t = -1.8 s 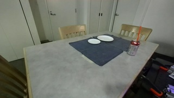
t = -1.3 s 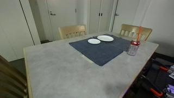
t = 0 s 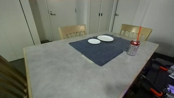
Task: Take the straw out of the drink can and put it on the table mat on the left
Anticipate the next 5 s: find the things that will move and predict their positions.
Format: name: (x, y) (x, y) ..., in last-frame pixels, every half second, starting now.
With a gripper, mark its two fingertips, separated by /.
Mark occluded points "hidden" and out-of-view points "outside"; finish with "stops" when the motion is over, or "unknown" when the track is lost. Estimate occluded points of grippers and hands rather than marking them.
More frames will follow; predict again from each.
gripper: outside outside (140, 4)/(126, 5) (145, 12)/(131, 12) (143, 21)/(130, 21) (146, 26)/(133, 27) (149, 29)/(135, 30) (146, 31)/(137, 31) (143, 32)/(140, 32) (145, 32)/(138, 32) (148, 30)/(136, 31)

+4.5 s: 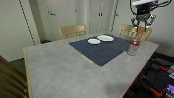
orange straw: (137, 40) (137, 40) (137, 40) (137, 40) (138, 40) (138, 40) (137, 38) (138, 35) (140, 31) (140, 24) (141, 17)
gripper: (145, 32)/(138, 32) (148, 30)/(135, 31) (146, 31)/(138, 31) (146, 30)/(136, 30) (143, 31)/(138, 31) (141, 31)/(139, 31) (140, 28)/(138, 28) (140, 25)/(139, 25) (144, 19)/(142, 19) (144, 11)/(142, 11) (146, 3)/(144, 4)

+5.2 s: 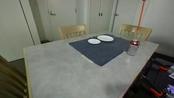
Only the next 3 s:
orange straw: (141, 14) (137, 11) (125, 16) (108, 27) (106, 34) (105, 42) (104, 49)
gripper: (145, 0)/(144, 0) outside outside (114, 14)/(112, 14) (107, 27)/(106, 26) (109, 29)/(105, 28) (115, 21)/(106, 19)

